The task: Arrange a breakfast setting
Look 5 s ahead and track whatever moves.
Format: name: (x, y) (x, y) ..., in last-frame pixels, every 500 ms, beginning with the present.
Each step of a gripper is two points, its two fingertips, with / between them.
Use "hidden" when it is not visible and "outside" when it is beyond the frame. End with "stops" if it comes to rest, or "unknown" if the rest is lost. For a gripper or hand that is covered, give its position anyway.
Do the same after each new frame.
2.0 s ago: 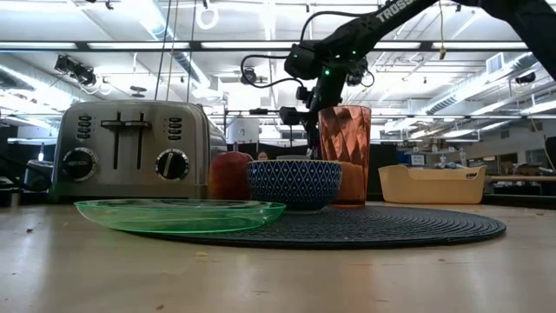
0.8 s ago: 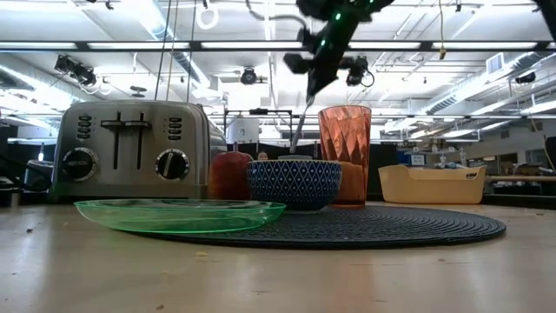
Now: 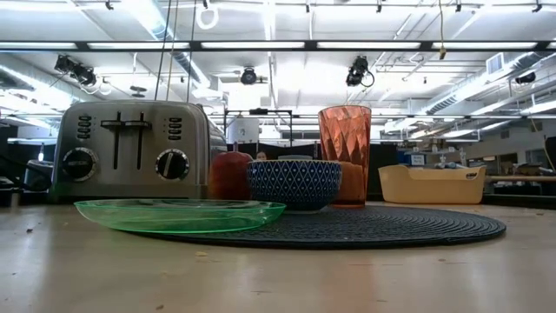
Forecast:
spoon with lavender handle: hidden (499, 81) (465, 148) (448, 190) (442, 203) (436, 213) (433, 217) (432, 218) (426, 217) (416, 212) (413, 211)
robot's right gripper: outside (430, 33)/(430, 37) (412, 130)/(411, 132) (404, 159)/(403, 161) (395, 175)/(391, 183) (418, 160)/(417, 169) (412, 157)/(428, 168) (408, 212)/(434, 218) (408, 217)/(417, 219) (396, 213)/(405, 215) (390, 209)/(407, 212)

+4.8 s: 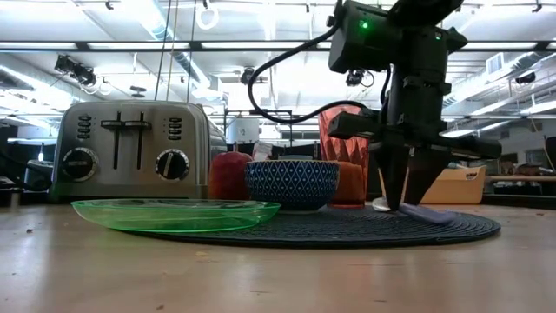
slice of toast: hidden hidden hidden hidden hidden hidden (187, 0) (173, 0) (170, 33) (176, 107) (178, 154)
robot's left gripper: outside outside (191, 72)/(209, 63) (196, 108)/(211, 106) (197, 117)/(206, 116) (205, 93)/(207, 93) (199, 22)/(200, 21) outside outside (220, 96)/(221, 96) (221, 148)/(221, 150)
robot's right gripper: (394, 213)/(407, 215) (383, 157)/(405, 164) (345, 13)/(359, 31) outside/(368, 15) outside/(369, 17) outside/(372, 19) outside/(378, 7) outside outside outside outside

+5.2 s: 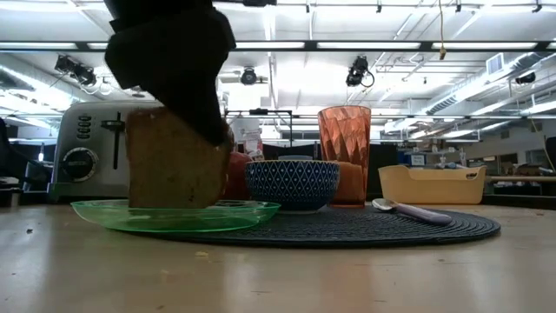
slice of toast: (178, 162) (172, 179) (188, 215) stops
robot's left gripper: (219, 146)/(221, 151) (212, 151)/(216, 165) (231, 145)/(238, 156) outside outside outside outside outside (129, 21)/(127, 19) (133, 59)/(132, 58) (125, 66)/(123, 65)
robot's right gripper: outside outside outside outside outside outside (372, 45)/(371, 48) (398, 10)/(397, 13) (431, 36)/(429, 39) (429, 86)/(427, 88) (428, 92)/(427, 94)

